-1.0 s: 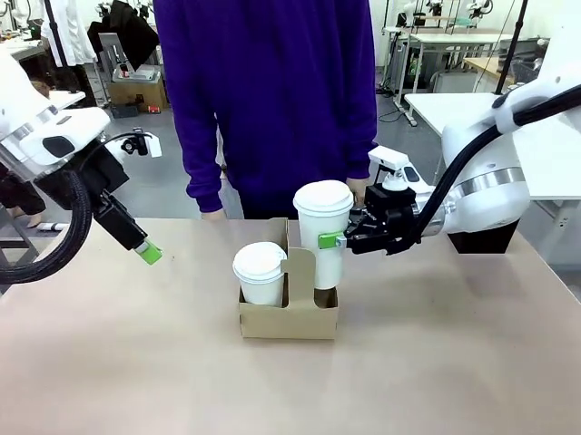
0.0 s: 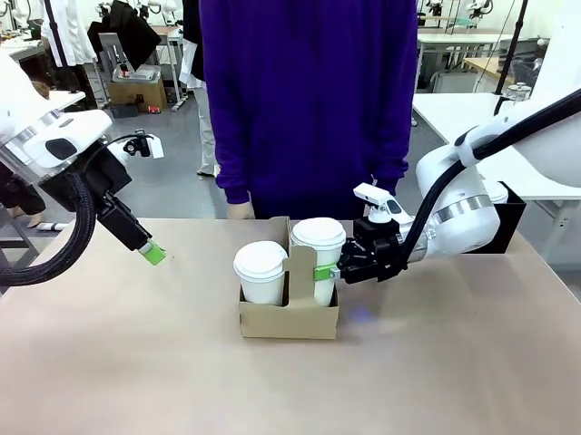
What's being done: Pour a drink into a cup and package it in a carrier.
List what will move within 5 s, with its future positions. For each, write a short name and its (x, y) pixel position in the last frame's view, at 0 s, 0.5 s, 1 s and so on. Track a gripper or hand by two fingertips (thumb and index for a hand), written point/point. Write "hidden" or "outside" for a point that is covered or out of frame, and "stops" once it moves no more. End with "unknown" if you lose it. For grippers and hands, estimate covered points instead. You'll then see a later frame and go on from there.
white lidded paper cup: (319, 266) (320, 276) (323, 281) stops
hand on the left: (251, 223)/(245, 233) (260, 219)/(253, 228) (263, 218)/(256, 227) (263, 218)/(256, 226) (263, 218)/(256, 225) (262, 218)/(255, 226) (262, 218)/(255, 226) (262, 218)/(255, 226) (262, 218)/(255, 226) (276, 206)/(270, 212) (301, 216)/(284, 234)
robot's right gripper: (296, 254)/(313, 272) (298, 267)/(318, 286) (300, 271)/(324, 292) (306, 266)/(331, 289) (325, 250)/(349, 274) (365, 219)/(386, 241) (435, 183)/(447, 202) (479, 185)/(481, 202) (484, 194)/(484, 208) stops

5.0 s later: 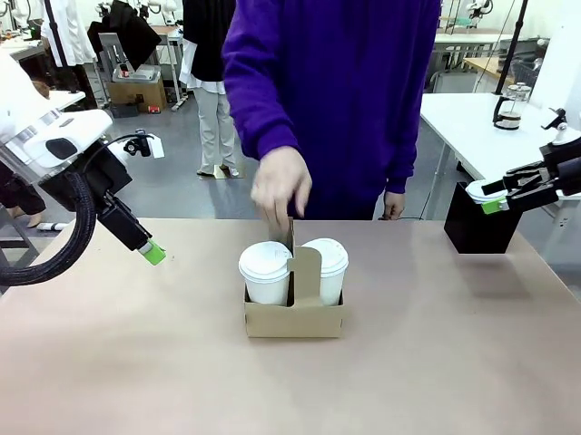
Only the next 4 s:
white lidded paper cup: (323, 282) (324, 276) (324, 222) (350, 177) (396, 141) (439, 118) (486, 110) (518, 115) (523, 116)
white lidded paper cup: (267, 284) (267, 277) (294, 232) (348, 188) (411, 149) (466, 122) (512, 110) hidden hidden
brown cardboard cup carrier: (294, 292) (294, 285) (309, 238) (349, 194) (402, 154) (451, 126) (500, 116) (529, 119) (531, 119)
hand on the left: (301, 216)/(284, 234) (300, 236)/(295, 249) (322, 179)/(319, 188) (367, 134)/(365, 142) (420, 101)/(418, 110) (467, 80)/(468, 87) (519, 78)/(525, 82) (551, 83)/(560, 86) (555, 83)/(566, 87)

